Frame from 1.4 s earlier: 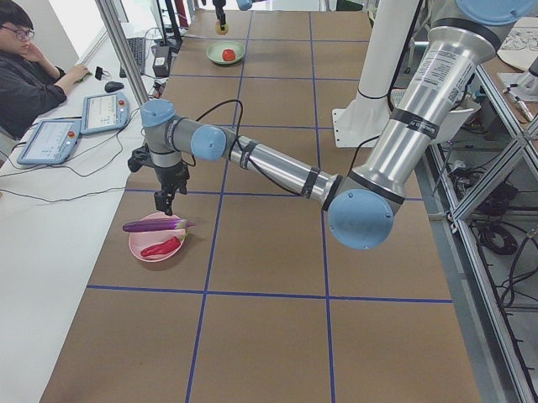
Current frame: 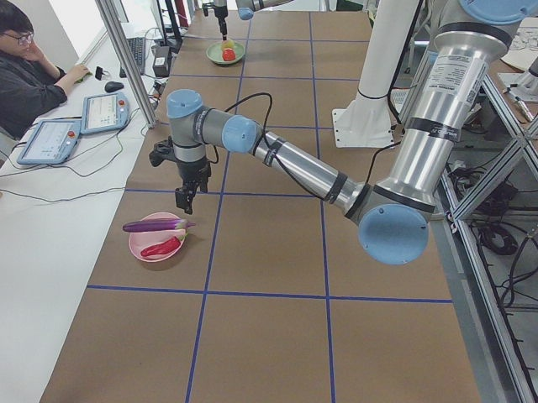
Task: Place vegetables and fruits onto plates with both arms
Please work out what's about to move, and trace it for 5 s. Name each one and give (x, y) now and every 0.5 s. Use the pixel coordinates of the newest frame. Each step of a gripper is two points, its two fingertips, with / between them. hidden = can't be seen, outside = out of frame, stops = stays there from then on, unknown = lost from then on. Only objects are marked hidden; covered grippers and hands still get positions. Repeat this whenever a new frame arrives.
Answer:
robot's left gripper: (189, 214)/(204, 194) (191, 226)/(206, 205) (208, 243)/(220, 218) (219, 264)/(229, 237) (219, 287)/(229, 258) (223, 300)/(233, 271) (219, 303)/(230, 274) stops
robot's right gripper: (224, 39)/(222, 32) (232, 20)/(231, 14) (254, 11)/(253, 6) (262, 11)/(263, 6) (266, 13)/(267, 8) (266, 13)/(267, 8) (266, 12)/(267, 7) (268, 11)/(269, 6) stops

